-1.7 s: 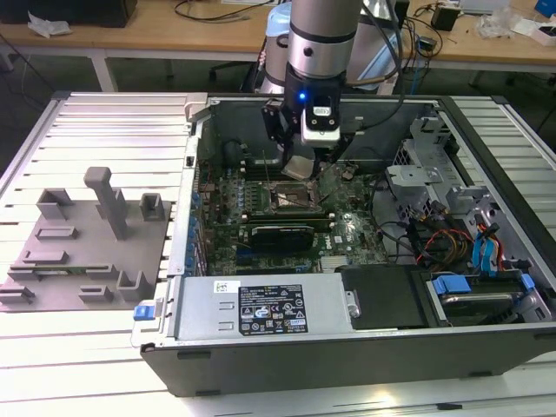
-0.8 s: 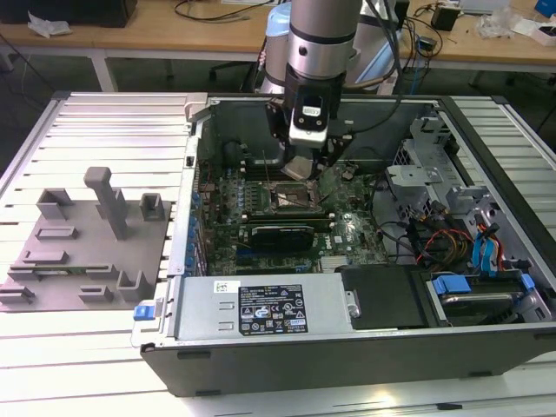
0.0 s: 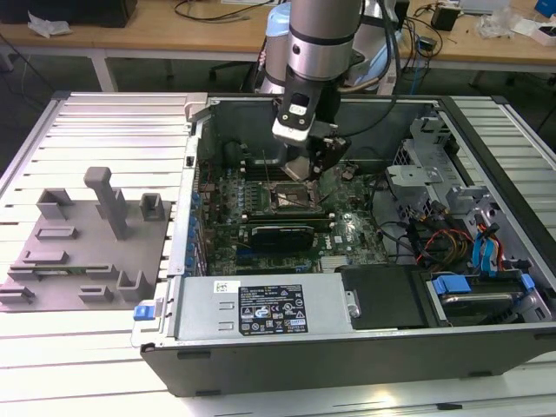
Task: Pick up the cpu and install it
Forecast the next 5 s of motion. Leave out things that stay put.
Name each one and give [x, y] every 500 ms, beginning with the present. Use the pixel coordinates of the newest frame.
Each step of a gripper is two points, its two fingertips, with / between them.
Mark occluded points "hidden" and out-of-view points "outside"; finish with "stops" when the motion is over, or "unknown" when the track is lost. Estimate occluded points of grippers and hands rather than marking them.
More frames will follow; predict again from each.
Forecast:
square silver CPU: [299, 169] [299, 169] [299, 170] [299, 170] [299, 171] [298, 173] [298, 177] [297, 180] [296, 182] stops
gripper: [312, 179]/[294, 163] [311, 180]/[295, 163] [310, 181]/[297, 164] [309, 183]/[299, 164] [308, 183]/[301, 164] [307, 185]/[302, 166] [306, 190]/[301, 171] [304, 193]/[300, 174] [303, 196]/[299, 177] stops

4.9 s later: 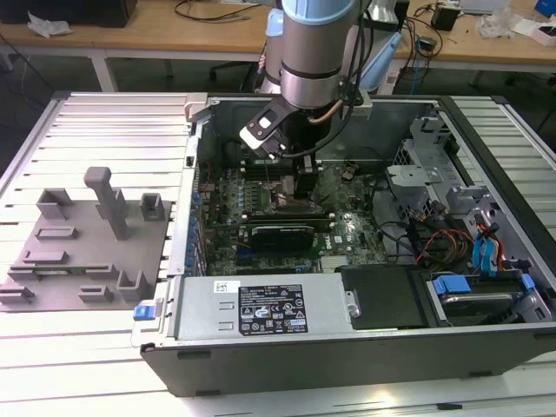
gripper: [300, 197]/[297, 179] [299, 200]/[296, 181] [298, 203]/[295, 185] [298, 202]/[295, 184] [298, 203]/[295, 185] [298, 203]/[295, 186] stops

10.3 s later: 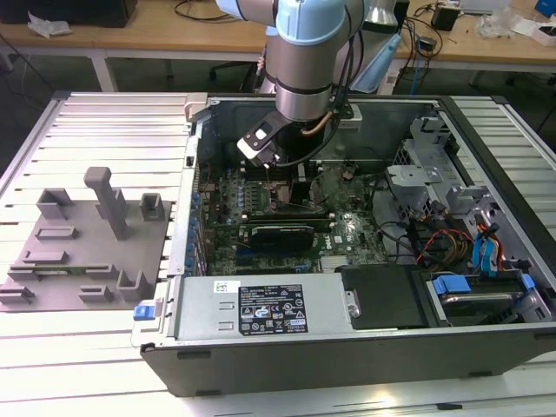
gripper: [296, 205]/[293, 188] [296, 205]/[294, 188] [296, 206]/[294, 187] [297, 205]/[294, 185] [297, 202]/[294, 182] [297, 201]/[294, 183] [296, 195]/[295, 191] [295, 193]/[295, 193] [296, 186]/[296, 186] [297, 181]/[297, 181] [297, 181]/[297, 181]

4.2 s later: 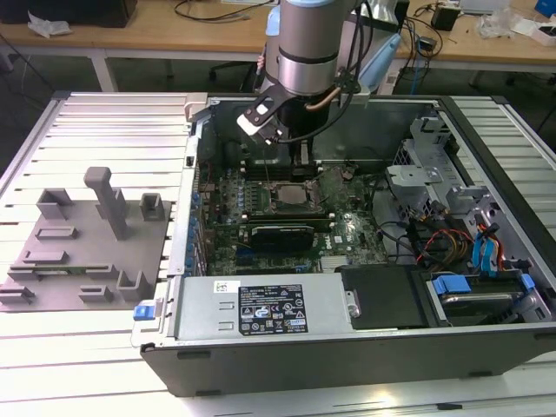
gripper: [297, 183]/[297, 183] [297, 181]/[297, 181] [297, 181]/[297, 181] [297, 181]/[297, 181] [297, 180]/[297, 179] [298, 176]/[298, 175] [298, 170]/[298, 170] [299, 166]/[299, 165] [302, 166]/[302, 165] [309, 165]/[309, 165] [314, 165]/[314, 165]

